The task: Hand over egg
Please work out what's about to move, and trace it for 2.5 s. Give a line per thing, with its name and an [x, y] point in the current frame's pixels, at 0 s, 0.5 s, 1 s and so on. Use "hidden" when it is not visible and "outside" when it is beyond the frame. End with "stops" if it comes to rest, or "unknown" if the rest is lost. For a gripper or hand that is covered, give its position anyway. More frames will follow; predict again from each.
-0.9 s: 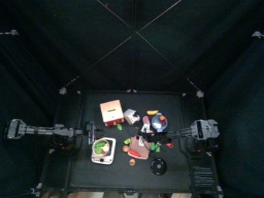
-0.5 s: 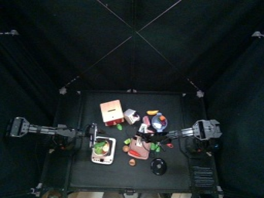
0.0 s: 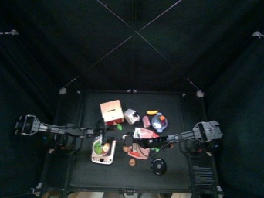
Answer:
robot's left gripper: [114, 135] [122, 137] [123, 136] stops

